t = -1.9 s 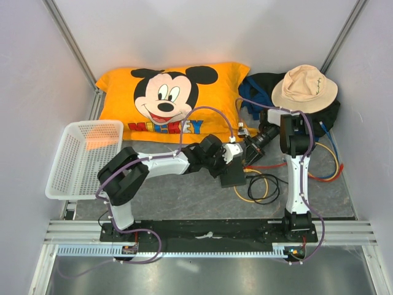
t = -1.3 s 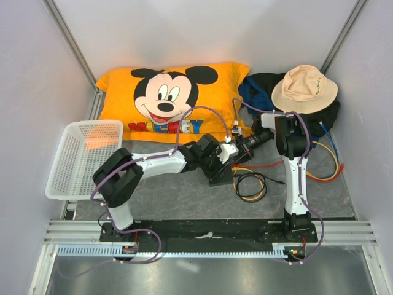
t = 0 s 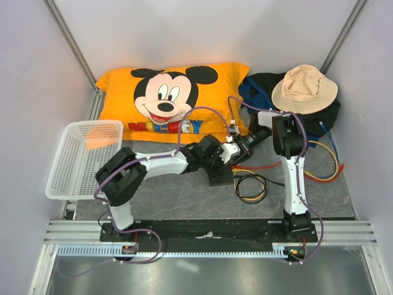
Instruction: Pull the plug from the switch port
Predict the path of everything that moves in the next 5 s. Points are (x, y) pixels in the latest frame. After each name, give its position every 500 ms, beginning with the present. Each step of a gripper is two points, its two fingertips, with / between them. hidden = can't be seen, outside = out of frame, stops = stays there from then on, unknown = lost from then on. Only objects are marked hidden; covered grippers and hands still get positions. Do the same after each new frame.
black network switch: (220, 167) (223, 170) (227, 172) stops
red network cable: (292, 170) (293, 172) (295, 175) (295, 176) (295, 176) (295, 176) (295, 176) (296, 176) (304, 170) (312, 163) (316, 168)
yellow network cable: (249, 183) (249, 189) (249, 196) stops
black network cable: (254, 187) (253, 194) (252, 202) stops
robot's right gripper: (231, 165)/(232, 167) (233, 169)/(235, 171) (236, 175)/(239, 177) (241, 179)/(244, 181) (239, 176)/(241, 178) (238, 177)/(240, 178) (239, 178)/(240, 179) (241, 177)/(241, 177) (258, 175)/(258, 175) (278, 140)/(278, 140) (277, 166)/(277, 166)

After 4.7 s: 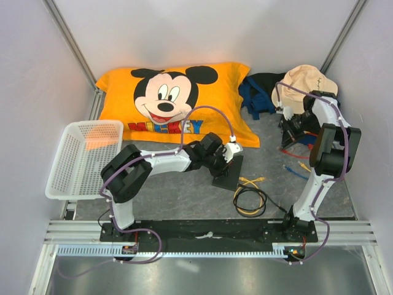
red network cable: (316, 161) (317, 172) stops
robot's right gripper: (282, 149)/(282, 149) (271, 168)/(279, 167) (251, 171)/(257, 171) (240, 175)/(245, 180) stops

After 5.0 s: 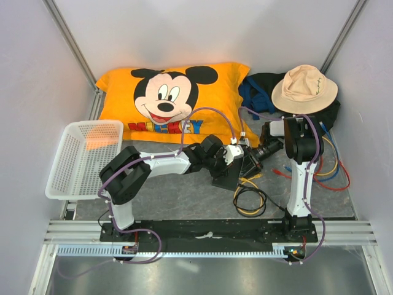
yellow network cable: (249, 194) (249, 194) (249, 194) (249, 194) (259, 194) (279, 166) (292, 158) stops
robot's right gripper: (240, 177)/(242, 179) (241, 178)/(243, 179) (241, 178)/(243, 179) (242, 179)/(242, 179) (259, 183)/(259, 183) (279, 144)/(279, 144) (302, 139)/(307, 138) (274, 145)/(283, 142) (250, 173)/(253, 176) (241, 178)/(245, 182) (237, 179)/(241, 182)

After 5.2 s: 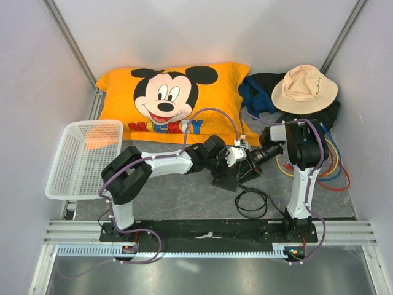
black network switch: (229, 172) (223, 169) (214, 166) (217, 171) stops
black network cable: (254, 202) (250, 198) (244, 192) (247, 197) (247, 197) (247, 197) (247, 197) (247, 198) (246, 201) stops
robot's left gripper: (228, 175)/(228, 175) (228, 173)/(228, 173) (216, 161)/(219, 165) (212, 175)/(212, 175) (212, 175)/(212, 175) (214, 175)/(214, 175) (215, 174)/(215, 174) stops
robot's right gripper: (236, 179)/(240, 182) (236, 178)/(238, 181) (222, 174)/(223, 177) (228, 178)/(233, 182) (229, 177)/(234, 182) (230, 179)/(233, 182) (229, 182)/(232, 184) (228, 182)/(231, 184) (227, 186)/(232, 188) (230, 181)/(234, 185) (232, 185)/(237, 188)

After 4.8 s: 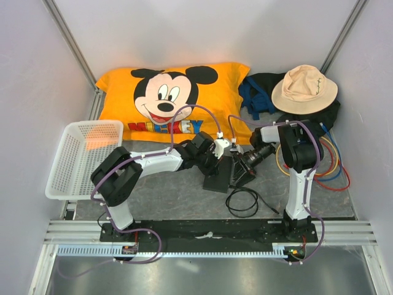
black network cable: (246, 202) (246, 202) (246, 202) (246, 202) (239, 198) (238, 198) (238, 198) (237, 198) (238, 198) (247, 194) (257, 188)
robot's left gripper: (218, 173)/(218, 173) (218, 173)/(218, 173) (215, 172)/(215, 172) (203, 177)/(212, 180) (201, 174)/(204, 175) (210, 173)/(210, 173) (213, 172)/(213, 172) (213, 173)/(213, 173) (218, 173)/(218, 173) (218, 167)/(218, 167) (219, 166)/(219, 166)
robot's right gripper: (232, 184)/(237, 187) (231, 184)/(236, 187) (228, 183)/(233, 187) (227, 184)/(230, 186) (223, 180)/(225, 183) (221, 179)/(223, 182) (222, 183)/(224, 184) (223, 184)/(224, 184) (225, 183)/(225, 184) (236, 181)/(236, 181) (247, 173)/(247, 173)

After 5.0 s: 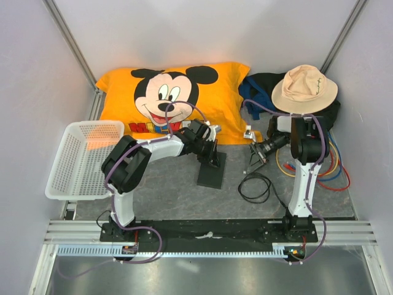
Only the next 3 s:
black network cable: (257, 188) (283, 164) (299, 156) (305, 160) stops
robot's left gripper: (219, 166)/(219, 166) (214, 161)/(214, 161) (212, 159)/(212, 159) (210, 159)/(210, 159) (207, 152)/(213, 157) (178, 109)/(195, 121) (136, 127)/(156, 134)
robot's right gripper: (247, 173)/(247, 173) (281, 132)/(281, 132) (303, 146)/(303, 146) (303, 138)/(320, 140) (288, 110)/(308, 106) (259, 110)/(279, 103) (267, 115)/(289, 106)

